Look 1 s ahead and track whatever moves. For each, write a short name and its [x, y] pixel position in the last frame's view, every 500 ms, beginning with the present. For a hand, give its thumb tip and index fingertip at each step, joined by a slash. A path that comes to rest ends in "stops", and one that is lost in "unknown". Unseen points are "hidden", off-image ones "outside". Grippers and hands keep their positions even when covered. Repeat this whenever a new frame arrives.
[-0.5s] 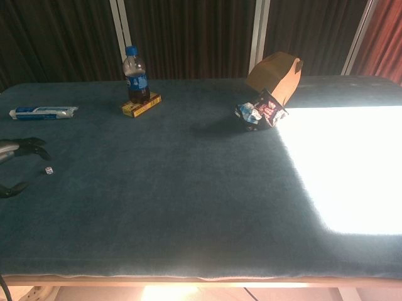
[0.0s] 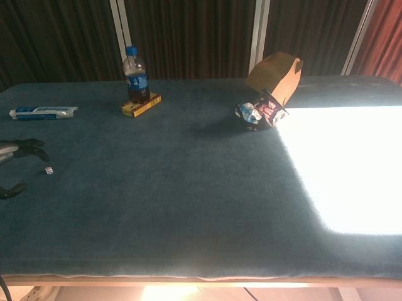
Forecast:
five-fingered robot hand: [26, 185]/[49, 161] [27, 191]/[50, 167] [24, 198]/[48, 173]

